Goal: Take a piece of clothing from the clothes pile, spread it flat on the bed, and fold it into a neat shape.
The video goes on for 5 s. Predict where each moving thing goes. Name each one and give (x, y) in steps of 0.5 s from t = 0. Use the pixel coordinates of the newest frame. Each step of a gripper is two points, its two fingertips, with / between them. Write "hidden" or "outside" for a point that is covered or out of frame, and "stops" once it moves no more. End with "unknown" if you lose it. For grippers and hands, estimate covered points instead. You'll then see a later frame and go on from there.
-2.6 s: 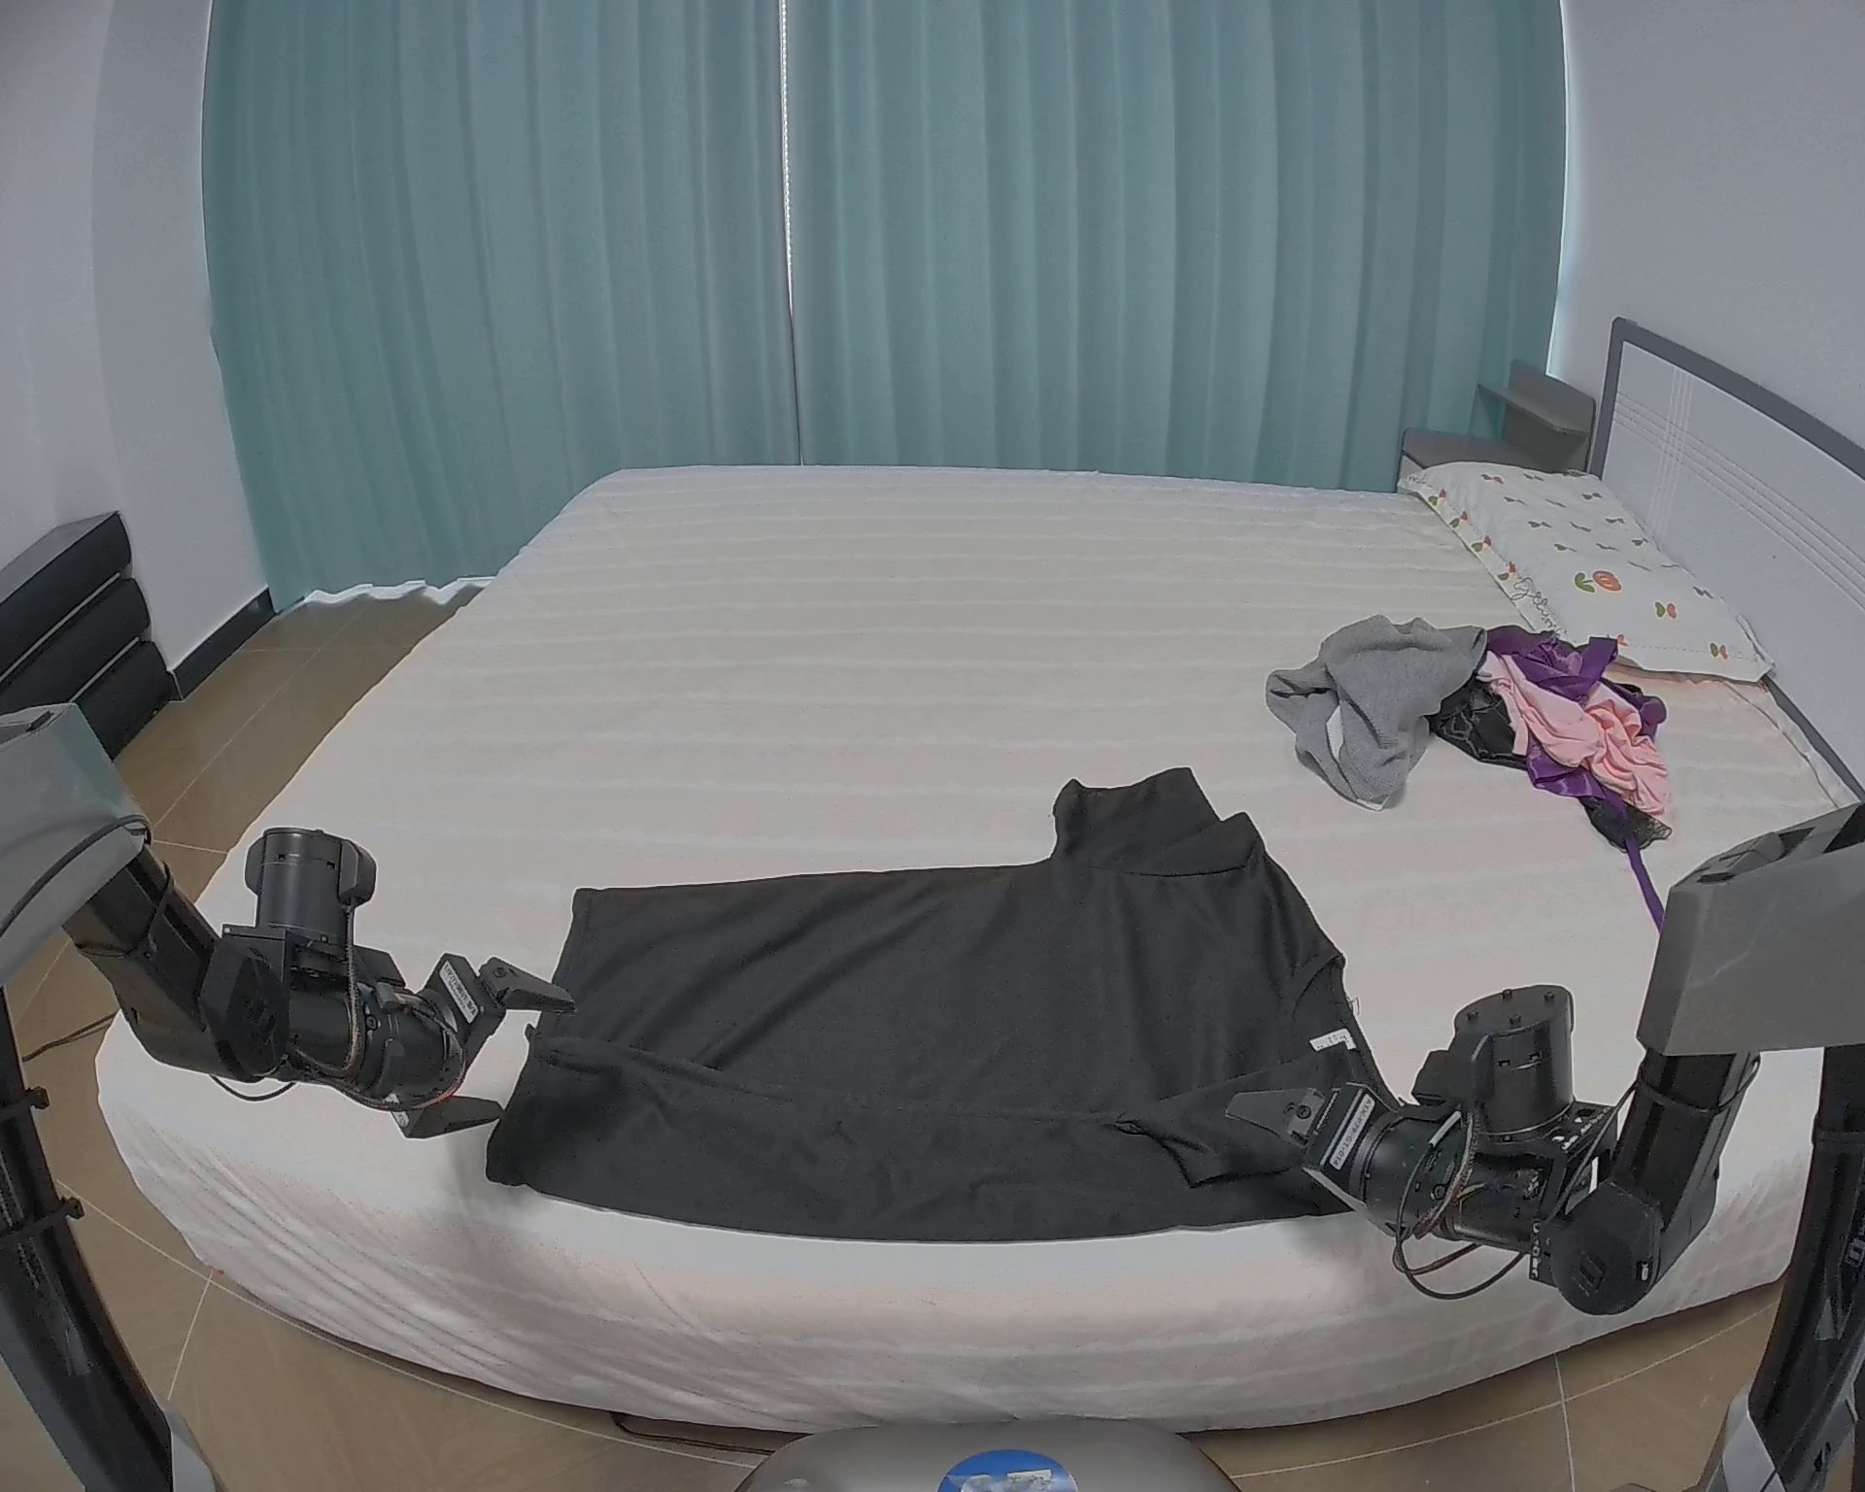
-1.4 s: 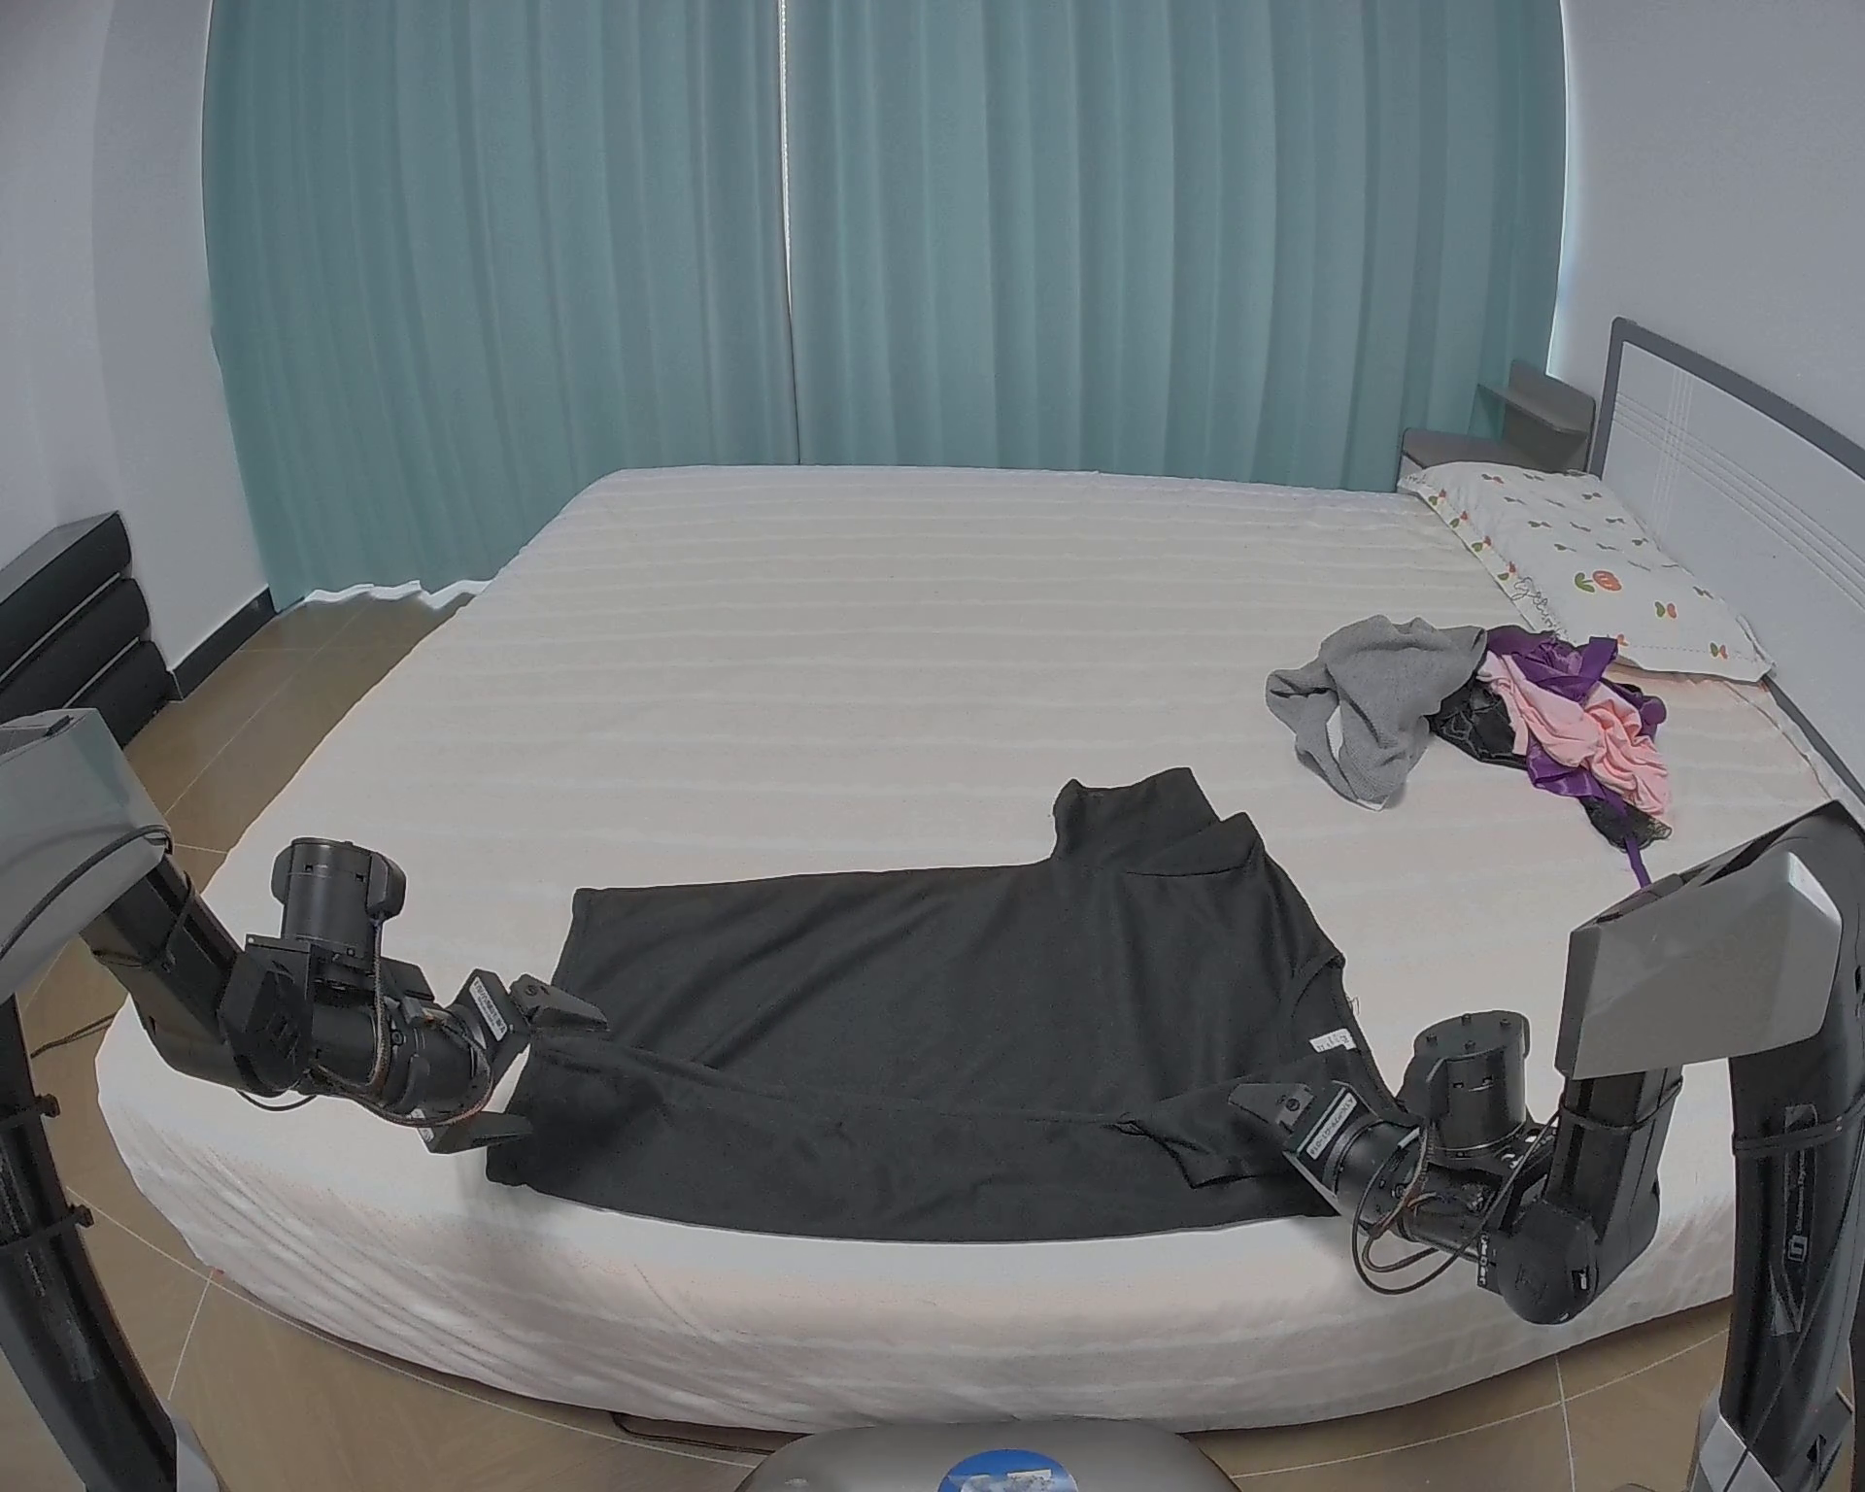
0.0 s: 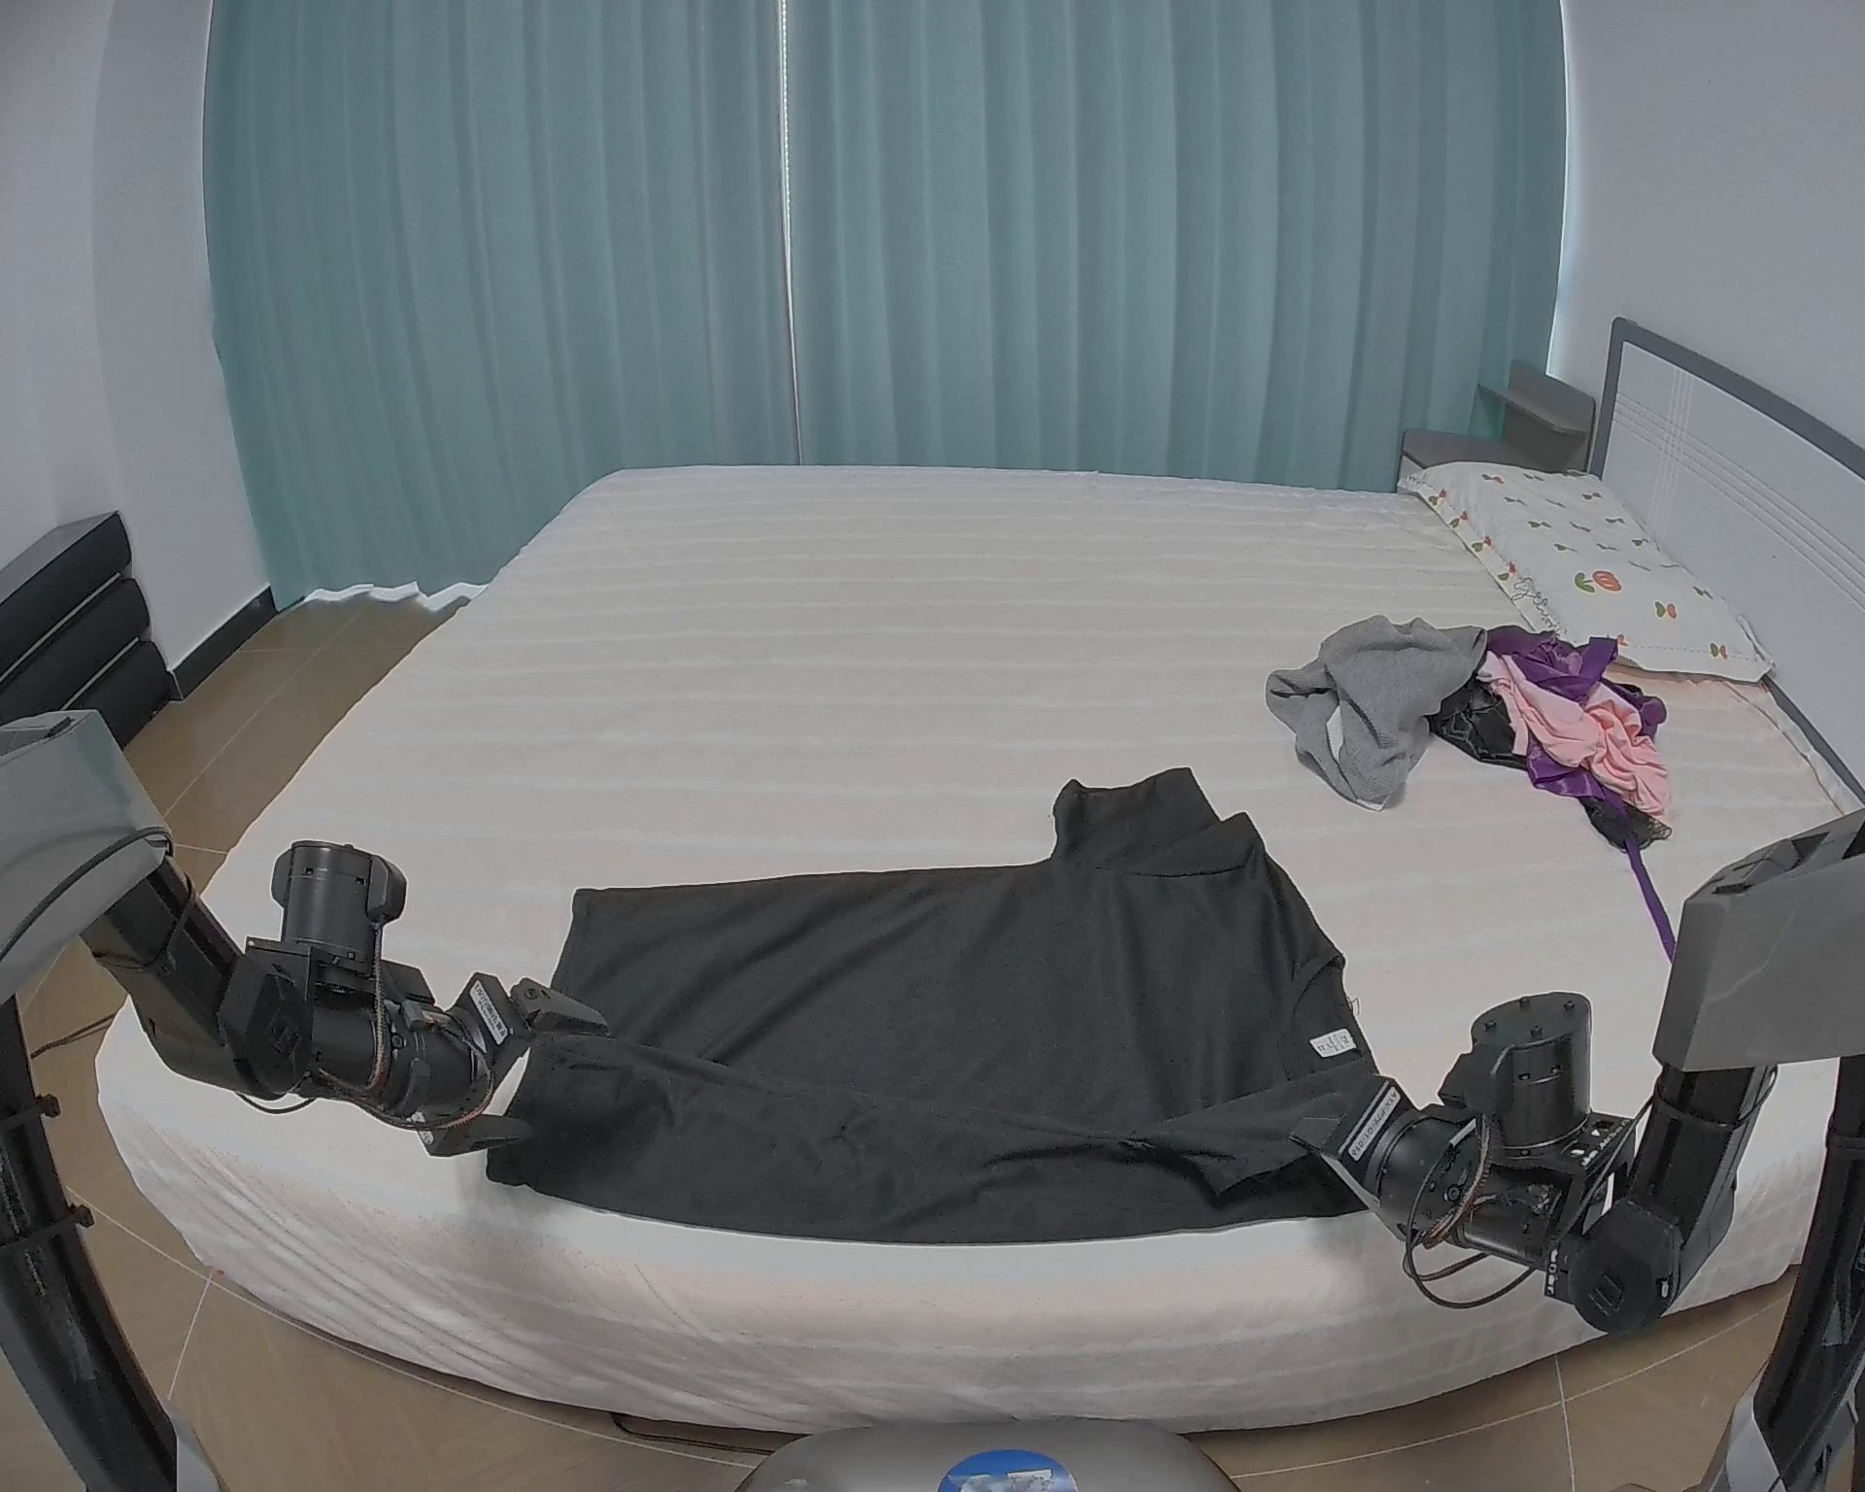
robot's left gripper: (528, 1128)/(601, 1031) (528, 1128)/(601, 1031) (527, 1123)/(600, 1025) (524, 1113)/(595, 1014) (525, 1111)/(596, 1012) (525, 1105)/(596, 1006) (516, 1088)/(586, 991) (506, 1028)/(582, 945) (530, 1051)/(608, 984) (556, 1040)/(561, 1036) (511, 1030)/(516, 1025)
robot's right gripper: (1303, 1134)/(1307, 1139) (1277, 1149)/(1337, 1200) (1321, 1047)/(1399, 1119) (1316, 1059)/(1389, 1102) (1317, 1057)/(1384, 1090) (1313, 1088)/(1379, 1110) (1361, 1098)/(1364, 1099) (1364, 1096)/(1368, 1097) (1358, 1101)/(1361, 1103) (1359, 1094)/(1363, 1095) (1374, 1056)/(1377, 1057)

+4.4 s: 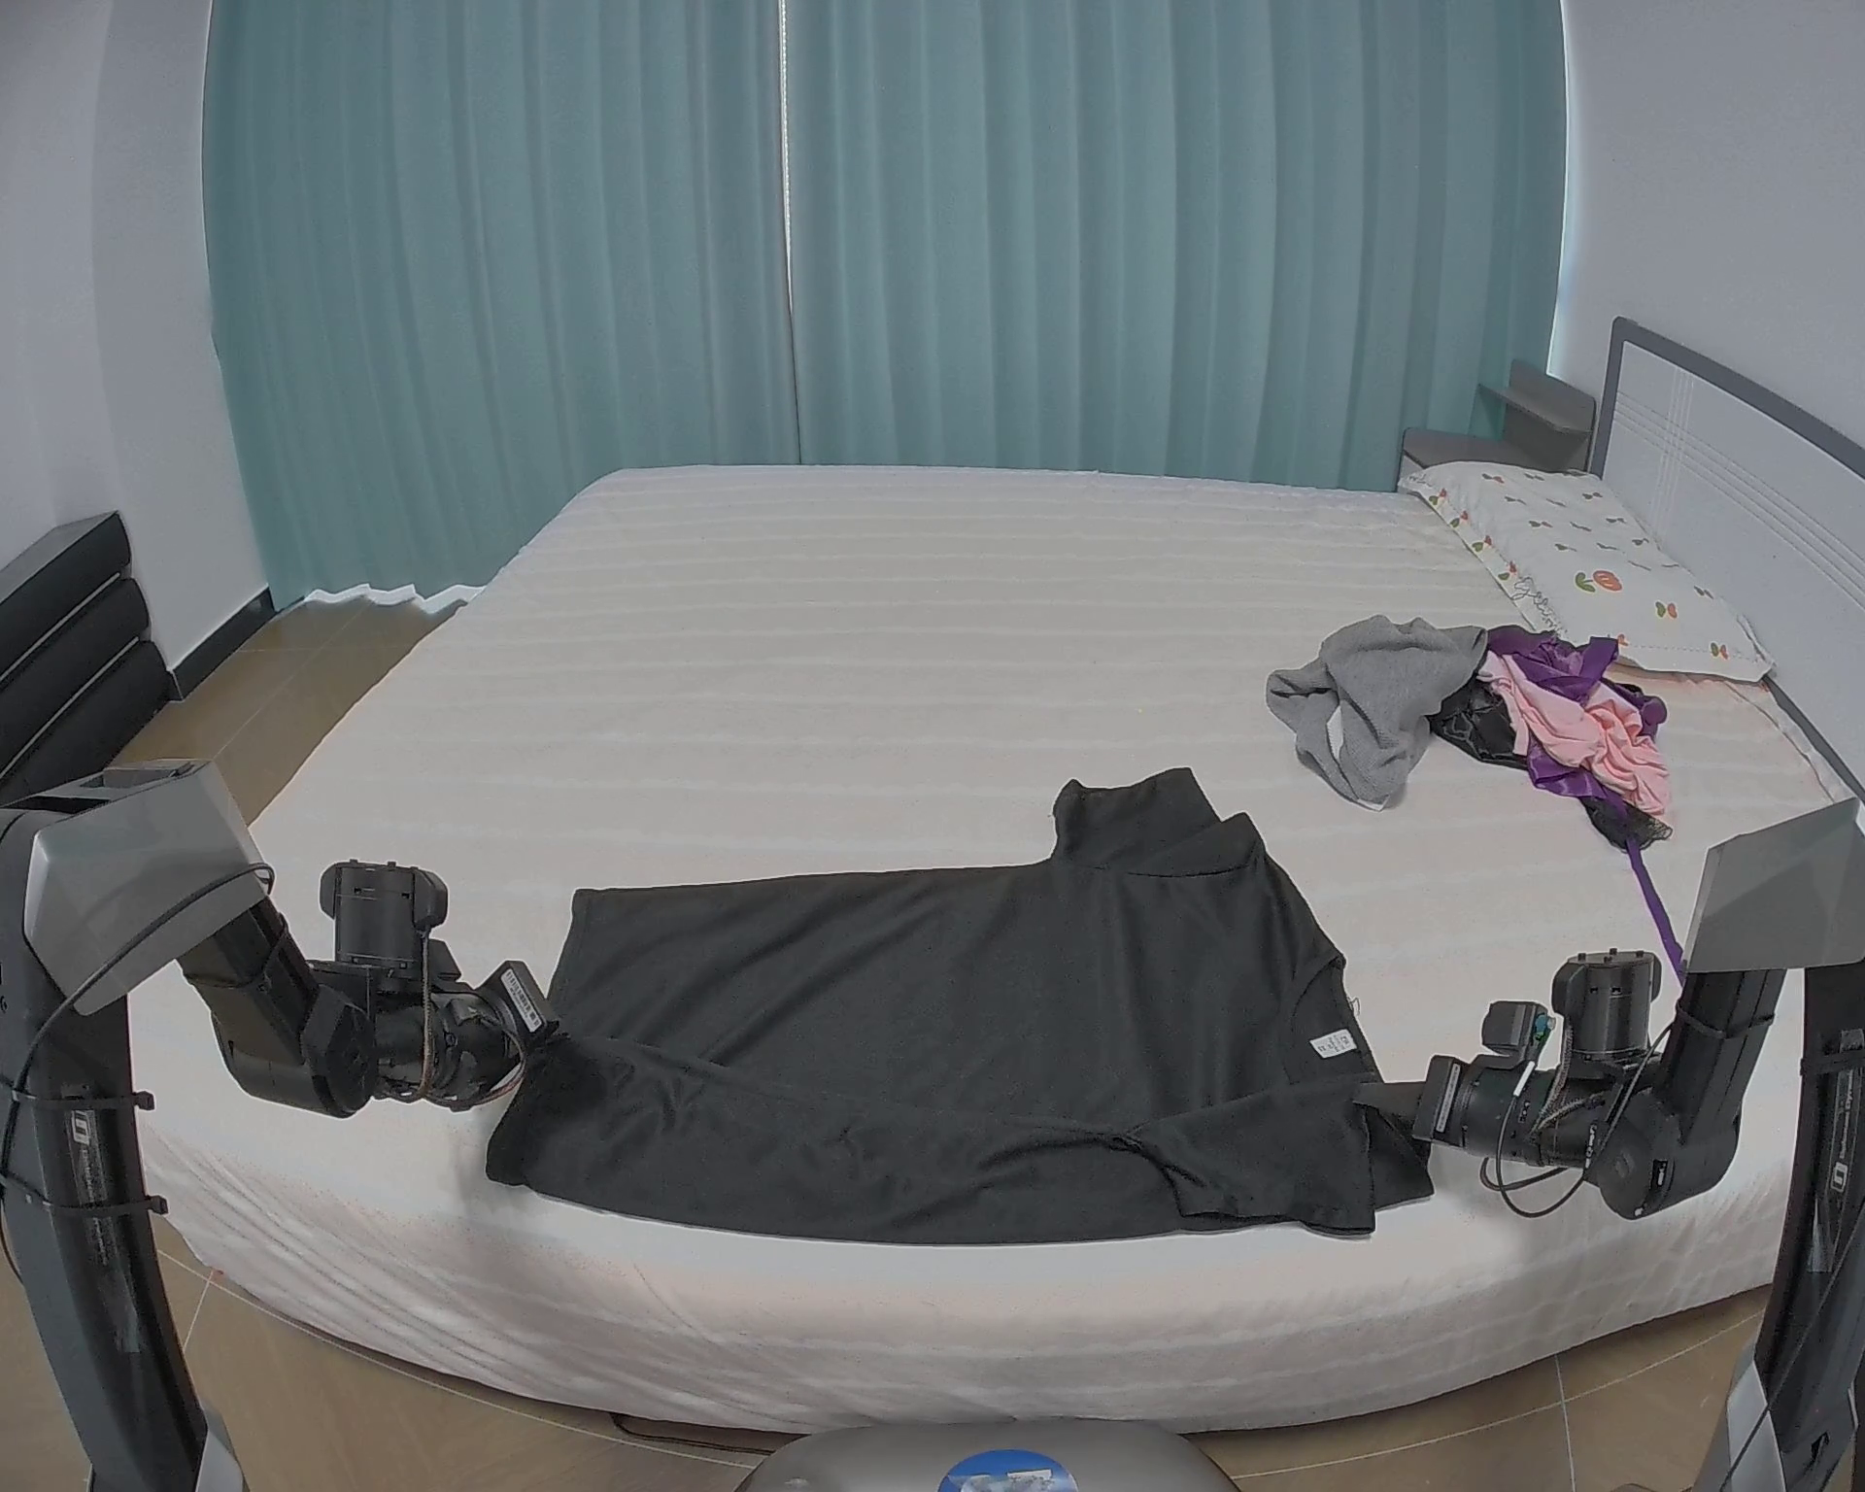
black T-shirt: (970, 1043) (970, 1040) (970, 1035) (970, 1029) (970, 1028) (970, 1031) (970, 1030) (970, 1029) (970, 1029) (970, 1029) (970, 1082)
robot's left gripper: (560, 1036)/(565, 1032) (517, 1030)/(522, 1025) (500, 1039)/(504, 1034) (489, 1019)/(493, 1013) (480, 1036)/(485, 1031) (471, 1050)/(475, 1045) (491, 1022)/(495, 1016) (514, 1030)/(518, 1025) (498, 1064)/(545, 1003) (482, 1079)/(549, 989) (475, 1066)/(533, 966)
robot's right gripper: (1359, 1097)/(1362, 1099) (1371, 1061)/(1375, 1062) (1386, 1036)/(1389, 1038) (1396, 1011)/(1399, 1013) (1412, 1031)/(1415, 1033) (1420, 1050)/(1423, 1052) (1389, 1015)/(1392, 1017) (1367, 1020)/(1370, 1022) (1336, 1022)/(1373, 1045) (1352, 989)/(1403, 1030) (1361, 972)/(1412, 1016)

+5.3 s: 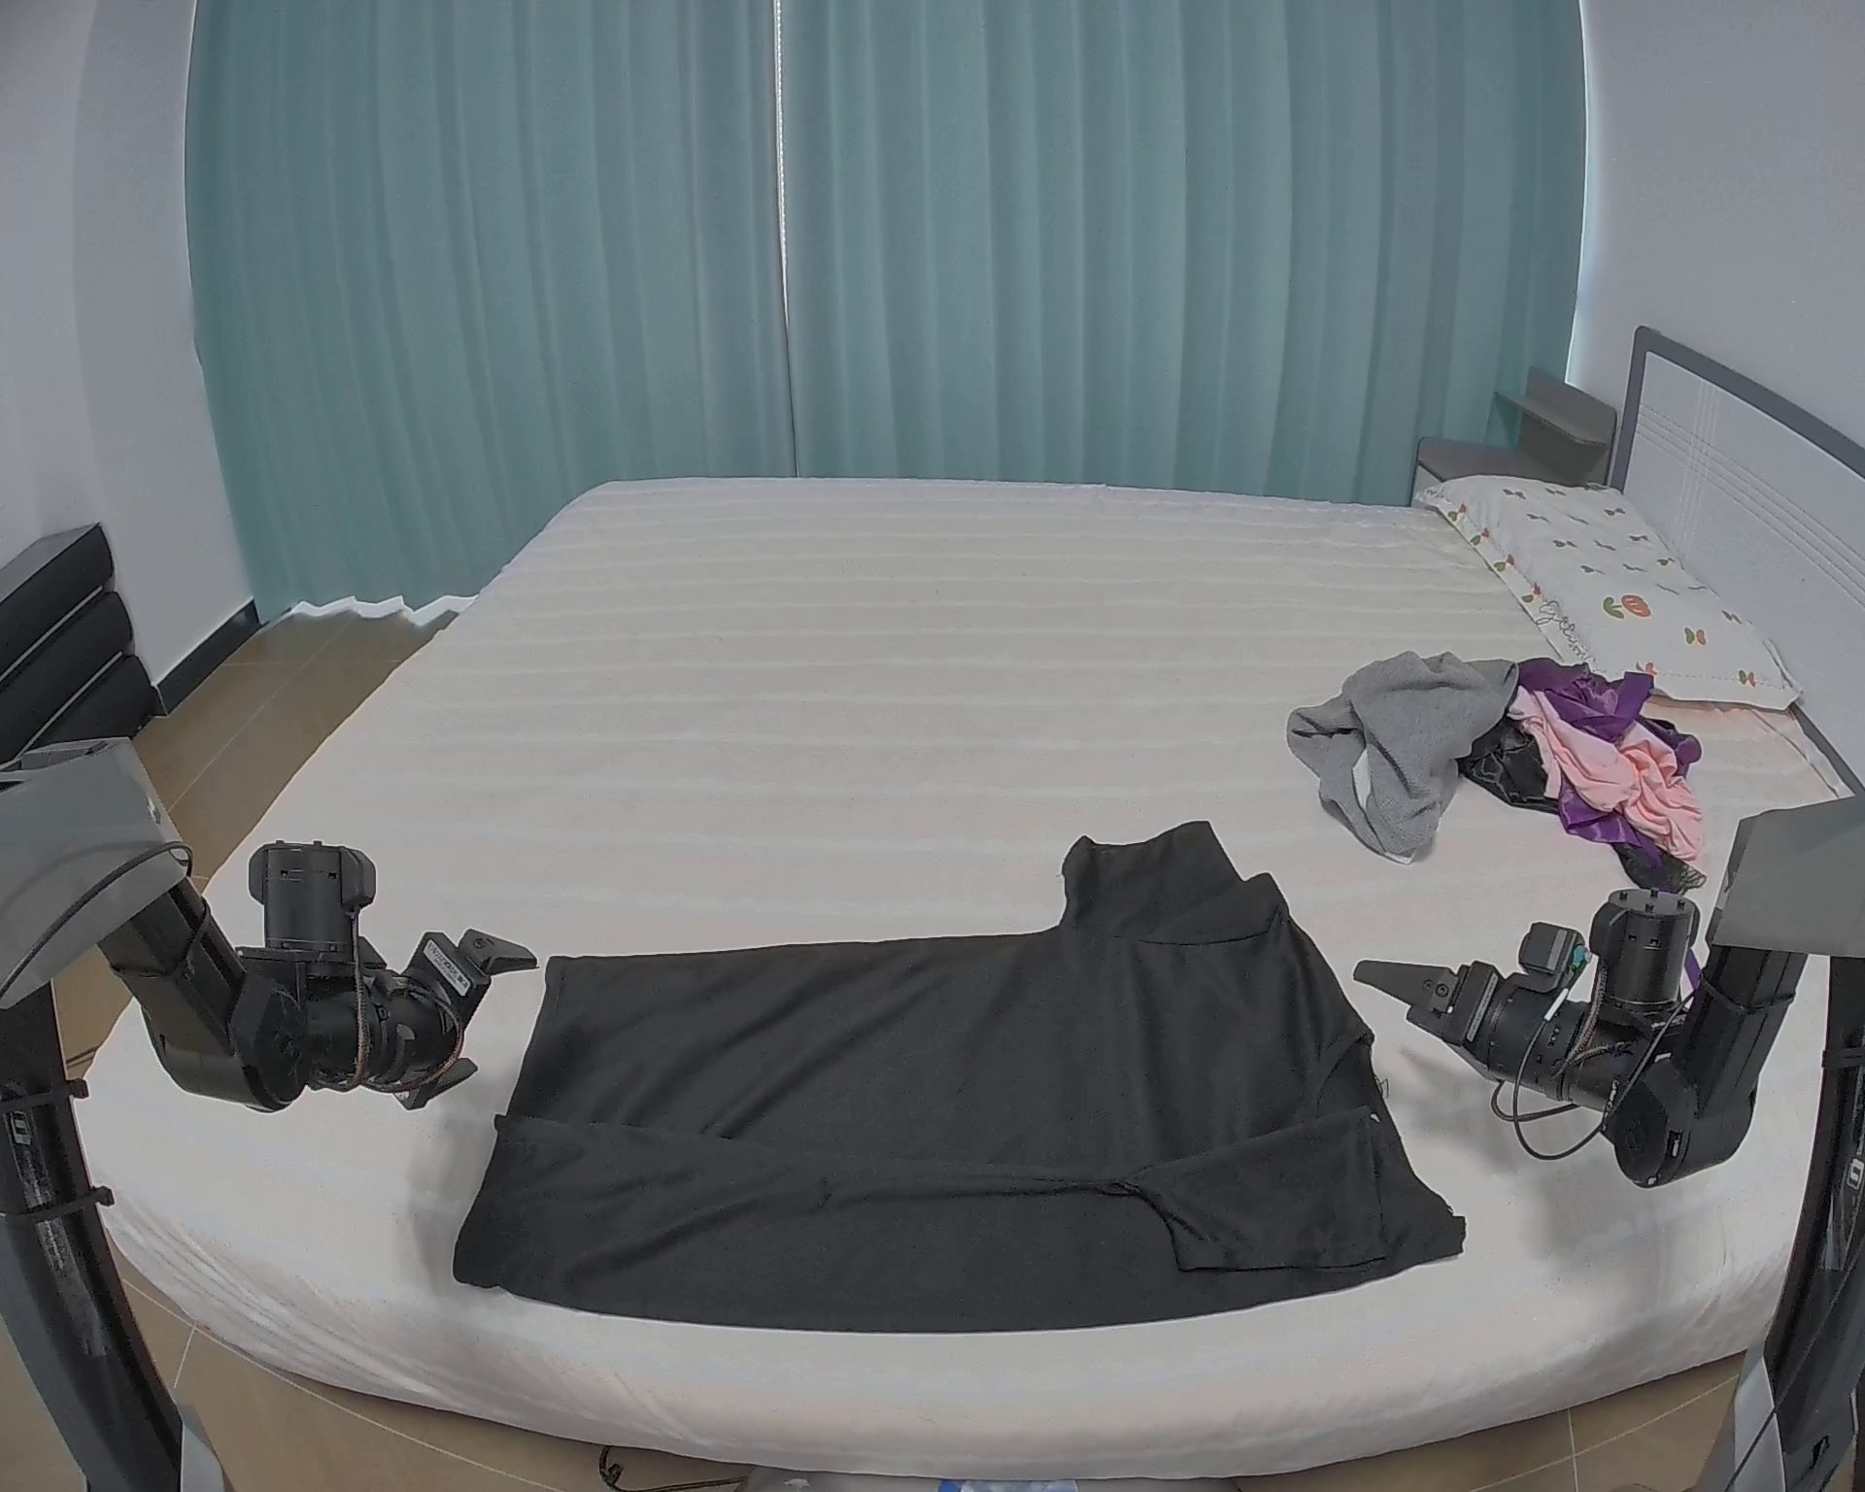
robot's left gripper: (472, 1065)/(531, 965) (475, 1022)/(532, 921) (526, 935)/(593, 848) (545, 973)/(616, 897) (533, 984)/(610, 916) (565, 963)/(573, 956) (536, 933)/(539, 929) (530, 936)/(533, 932) stops
robot's right gripper: (1361, 974)/(1412, 1018) (1359, 978)/(1410, 1022) (1353, 992)/(1406, 1036) (1340, 1014)/(1395, 1058) (1338, 1018)/(1393, 1061) (1337, 1015)/(1391, 1057) (1321, 971)/(1383, 1014) (1295, 908)/(1362, 955) (1243, 873)/(1317, 924) (1216, 862)/(1296, 903) (1253, 892)/(1271, 901)

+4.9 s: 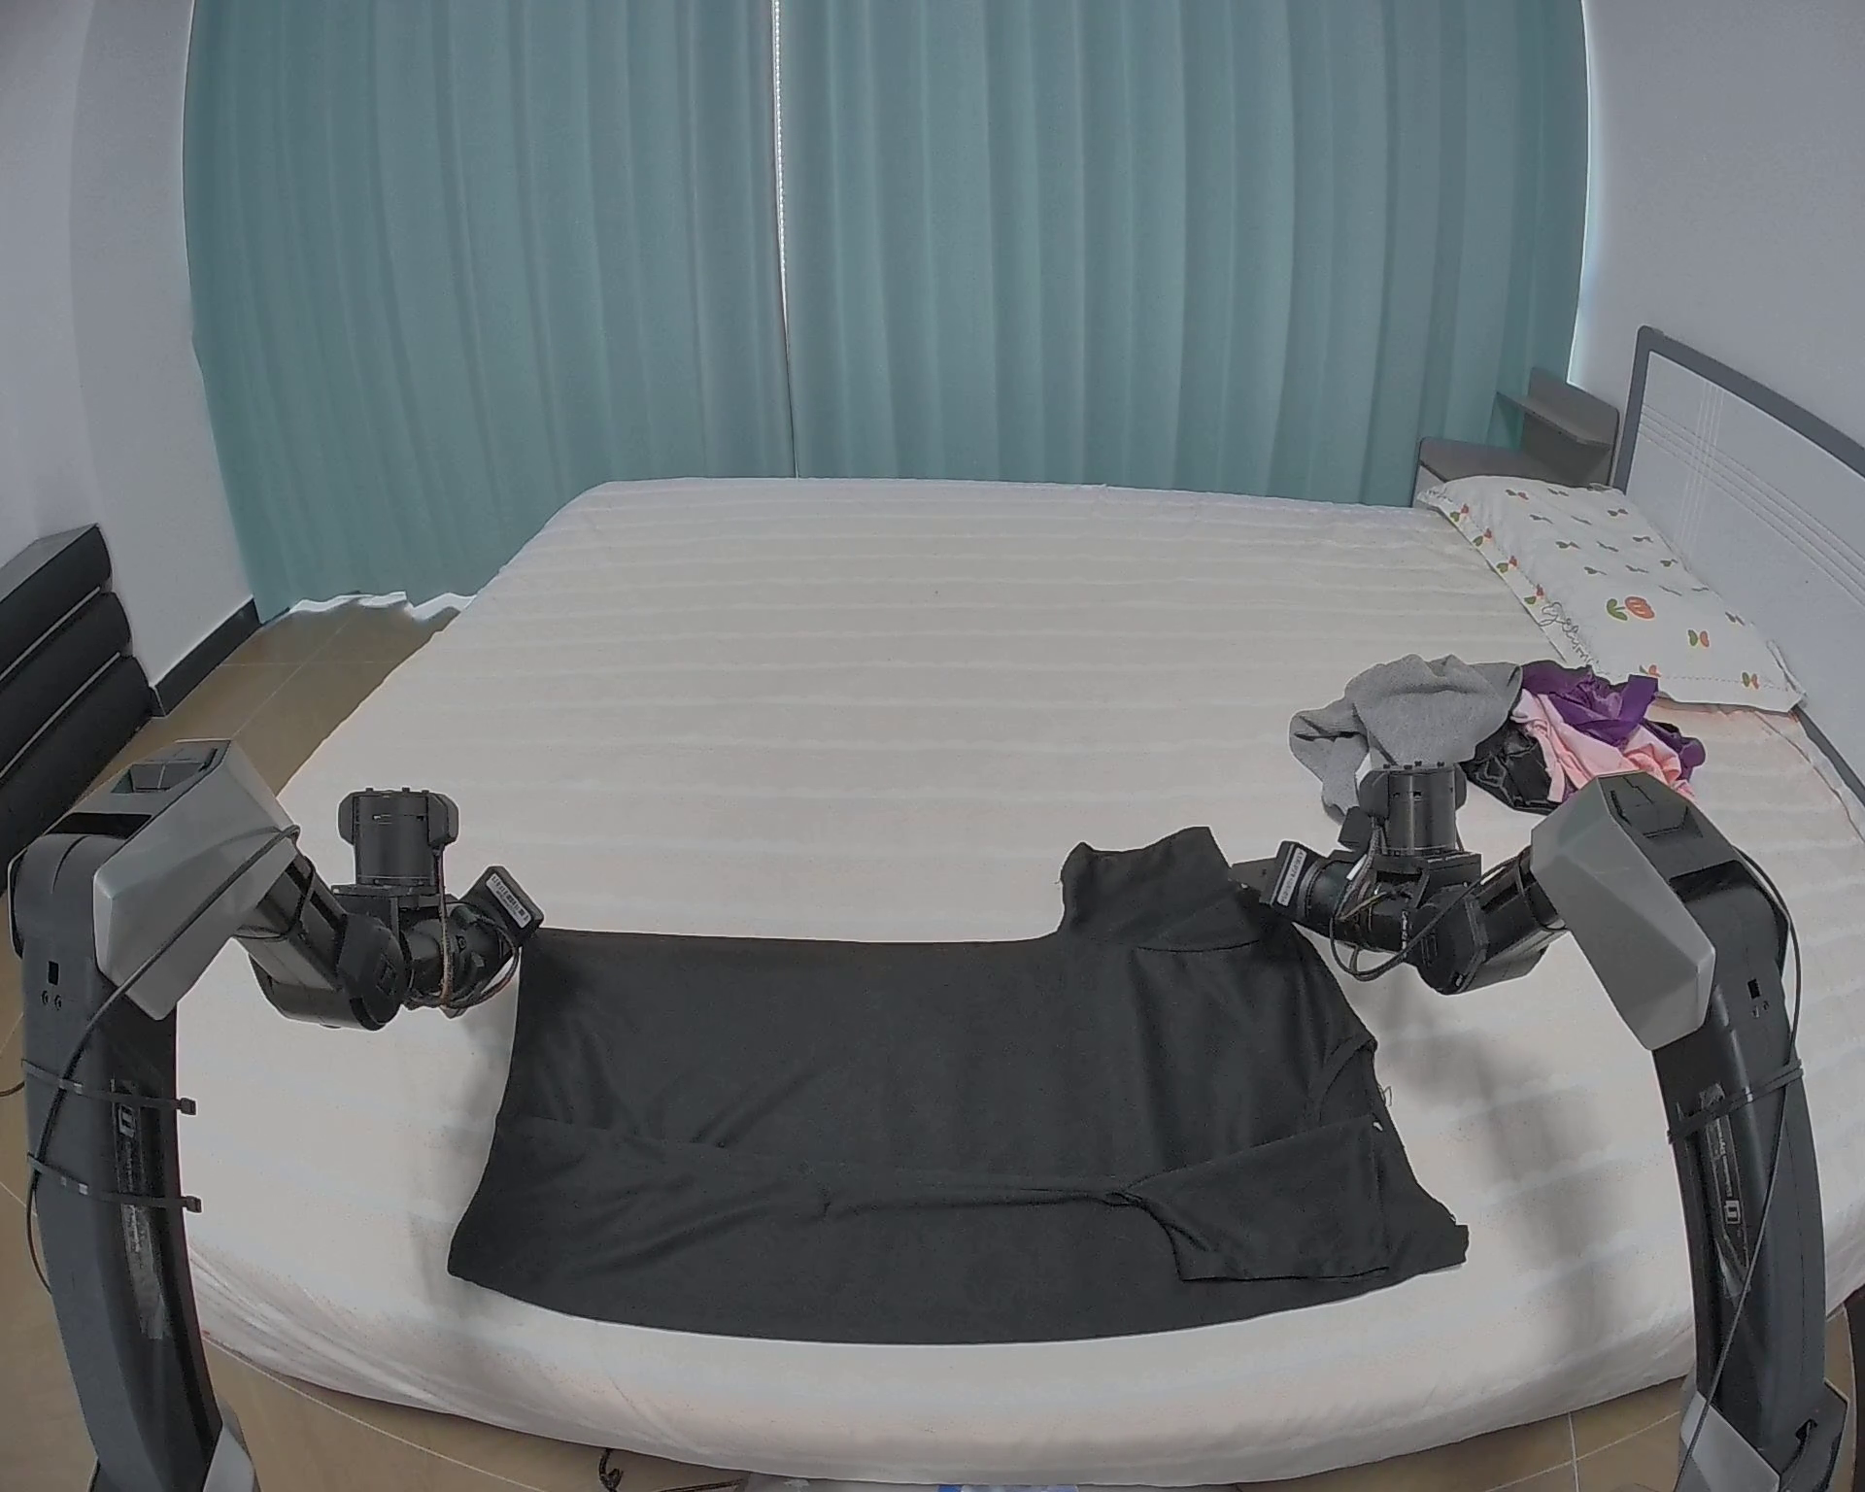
black T-shirt: (959, 1122) (957, 1118) (955, 1115) (954, 1114) (953, 1121) (953, 1141) (953, 1160) (955, 1174) stops
robot's left gripper: (521, 938)/(525, 934) (518, 933)/(523, 929) (499, 921)/(503, 916) (494, 907)/(498, 902) (493, 930)/(497, 925) (487, 958)/(490, 953) (479, 1006)/(483, 1002) (487, 1079)/(491, 1074) (480, 1119)/(501, 1099) (451, 1114)/(527, 1036) (471, 1050)/(542, 969)
robot's right gripper: (1236, 879)/(1283, 903) (1281, 888)/(1285, 891) (1297, 859)/(1301, 862) (1308, 861)/(1312, 864) (1317, 918)/(1321, 921) (1332, 960)/(1336, 963) (1365, 997)/(1369, 1000) (1365, 1092)/(1368, 1094) (1357, 1123)/(1368, 1128) (1341, 1034)/(1411, 1076) (1342, 999)/(1402, 1062)

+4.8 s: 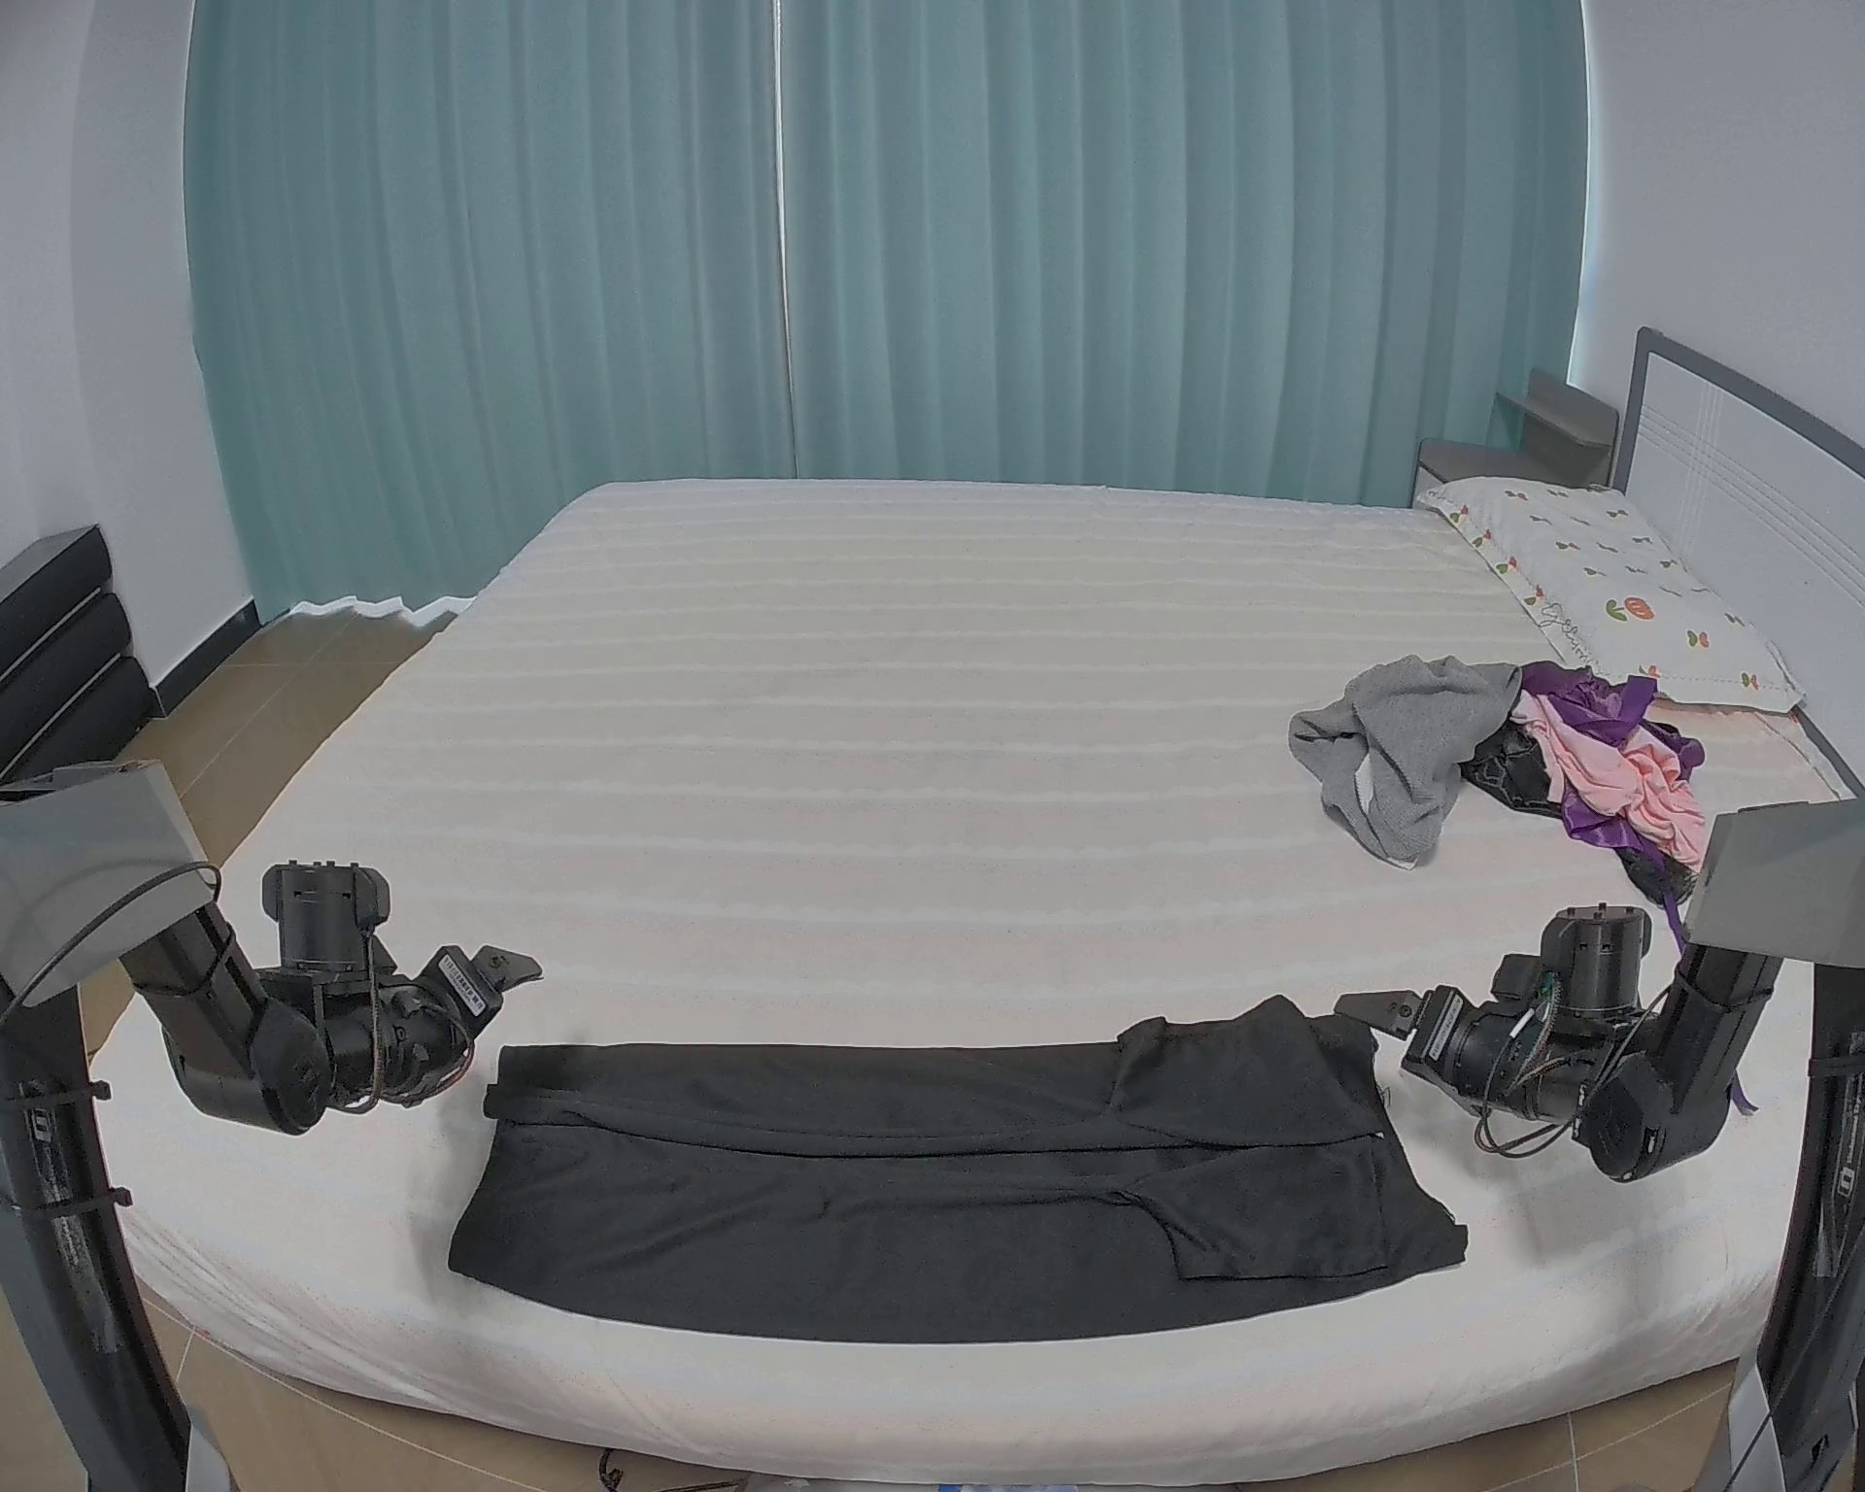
black T-shirt: (956, 1180) (956, 1180) (956, 1180) (953, 1177) (954, 1177) (955, 1177) (956, 1163) (956, 1126) (956, 1112) stops
robot's left gripper: (462, 1056)/(534, 974) (486, 1061)/(559, 986) (506, 1040)/(511, 1036) (482, 1040)/(486, 1035) (484, 1043)/(488, 1039) (480, 1055)/(500, 1034) (455, 1086)/(523, 1000) (456, 1104)/(529, 1026) (476, 1115)/(556, 1067) (492, 1140)/(555, 1106) (500, 1165)/(504, 1163)
robot's right gripper: (1340, 1010)/(1406, 1065) (1342, 1006)/(1402, 1071) (1329, 1007)/(1390, 1072) (1316, 1004)/(1374, 1060) (1357, 1028)/(1362, 1032) (1341, 1000)/(1394, 1055) (1354, 984)/(1412, 1060) (1352, 999)/(1412, 1075) stops

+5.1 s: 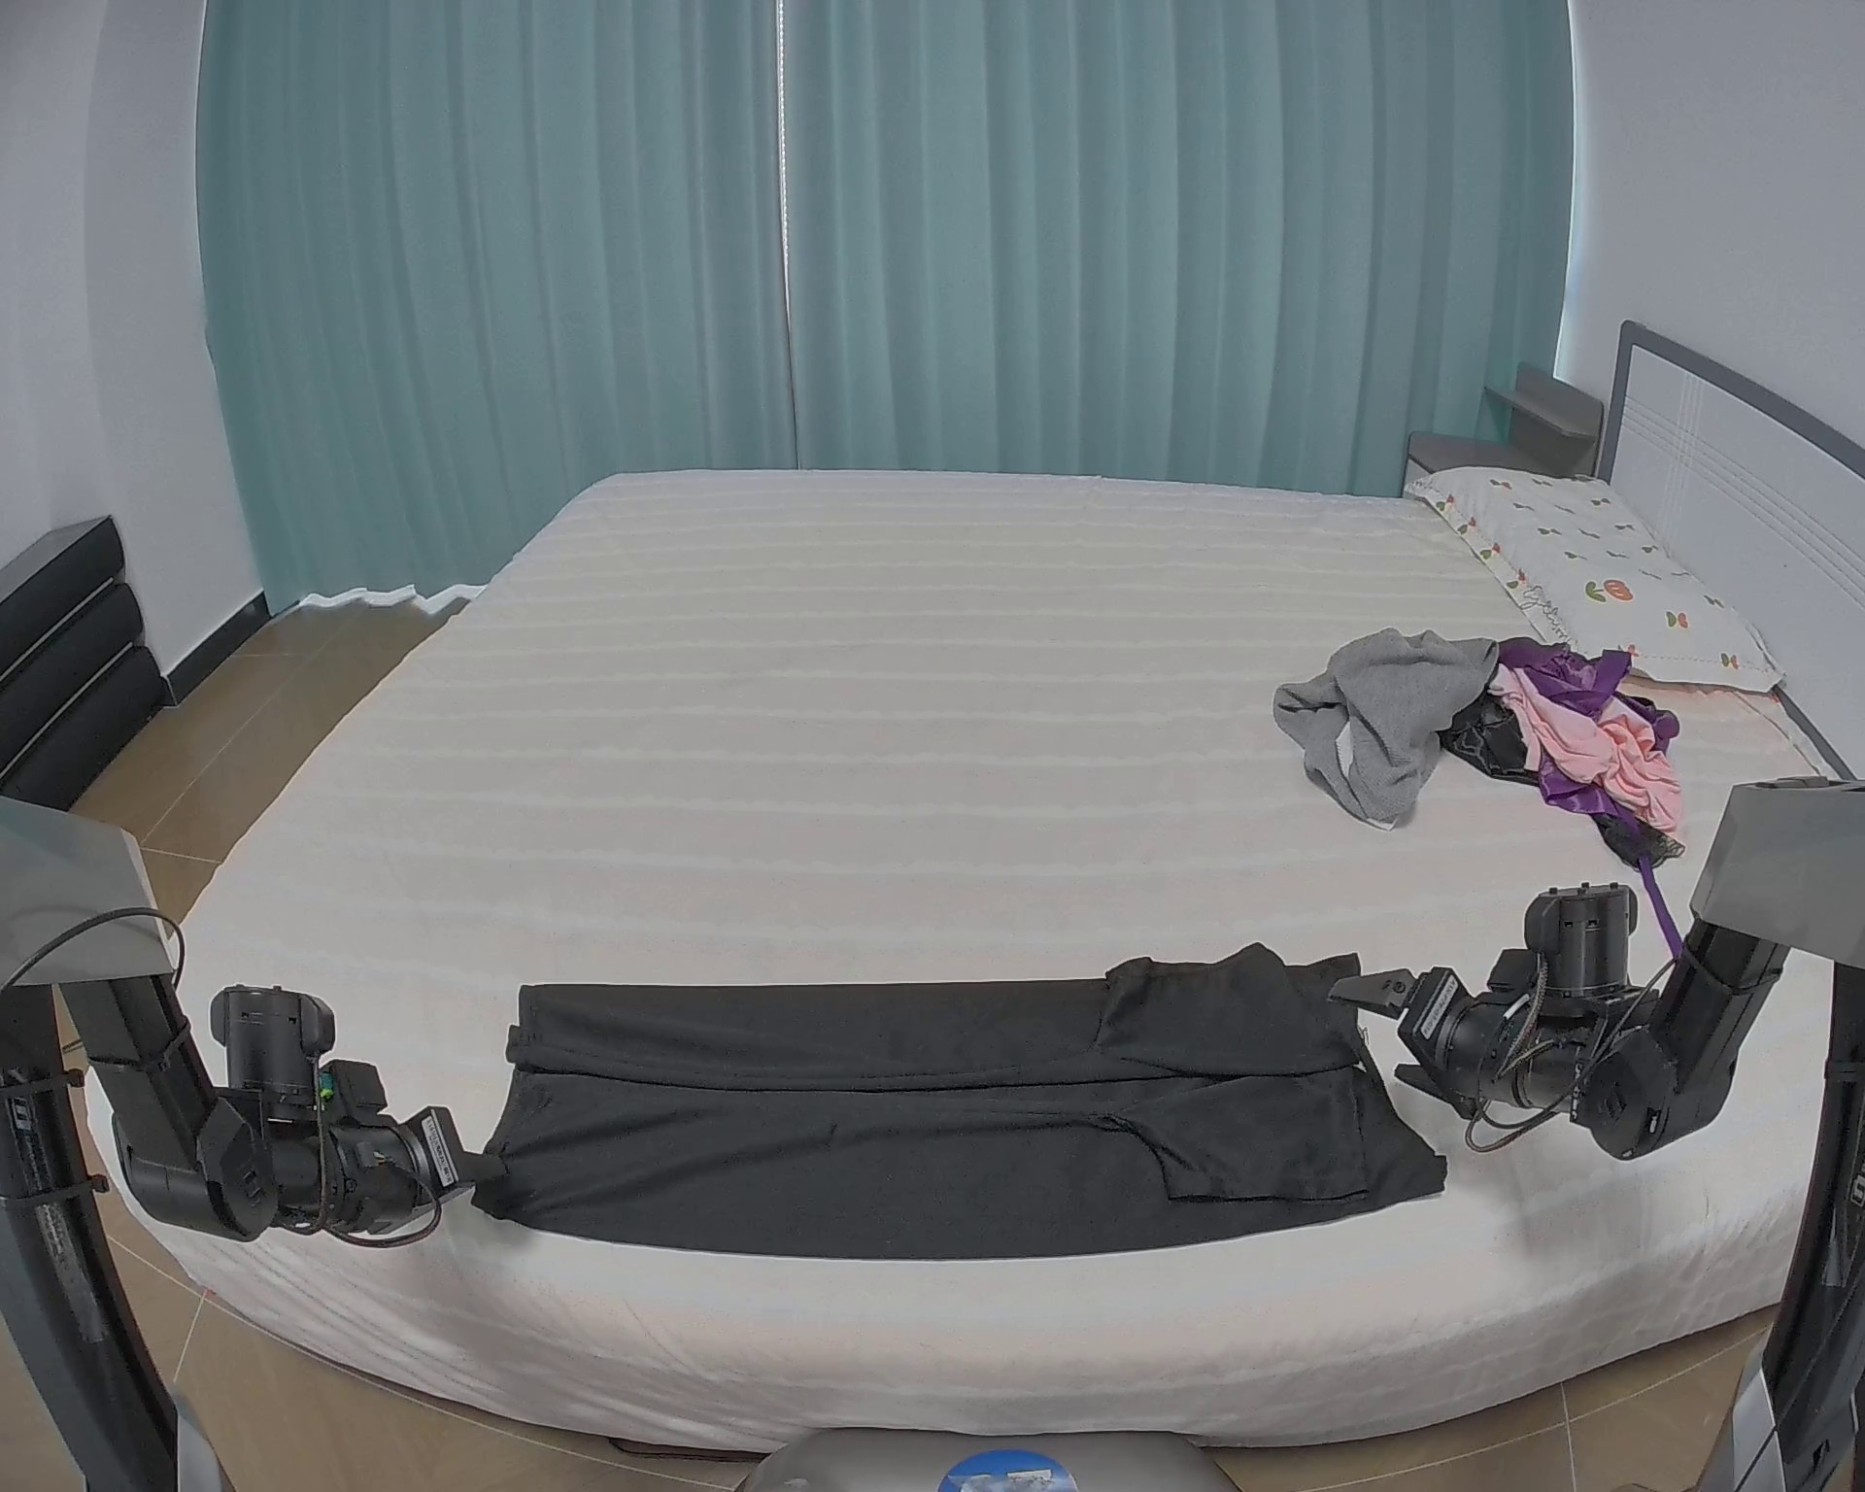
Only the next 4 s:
robot's left gripper: (497, 1172)/(502, 1170) (481, 1182)/(485, 1179) (480, 1194)/(484, 1191) (436, 1185)/(518, 1134) (478, 1120)/(562, 1066) (508, 1109)/(518, 1104) (491, 1102)/(495, 1099) stops
robot's right gripper: (1337, 998)/(1399, 1074) (1339, 996)/(1402, 1072) (1339, 997)/(1402, 1074) (1339, 998)/(1401, 1074) (1338, 998)/(1400, 1074) (1338, 999)/(1401, 1075) (1339, 1004)/(1402, 1080) (1327, 1021)/(1393, 1092) (1303, 1046)/(1373, 1105)

